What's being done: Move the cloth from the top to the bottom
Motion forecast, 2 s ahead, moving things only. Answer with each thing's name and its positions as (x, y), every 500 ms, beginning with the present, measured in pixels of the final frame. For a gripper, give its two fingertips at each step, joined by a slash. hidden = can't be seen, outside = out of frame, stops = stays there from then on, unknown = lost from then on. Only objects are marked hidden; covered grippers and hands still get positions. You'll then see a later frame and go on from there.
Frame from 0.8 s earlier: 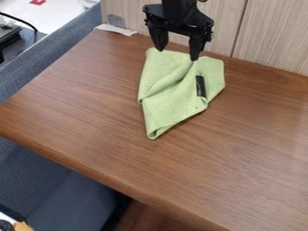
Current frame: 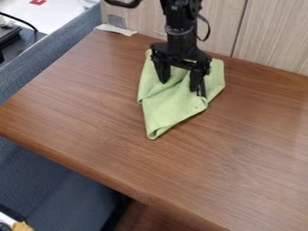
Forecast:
green cloth: (177, 88) (176, 88) (148, 98) (111, 116) (103, 121)
black robot gripper: (164, 82)/(193, 91) (161, 89)/(189, 98) (132, 101)/(162, 108) (97, 119)/(130, 124) (92, 120)/(126, 124)

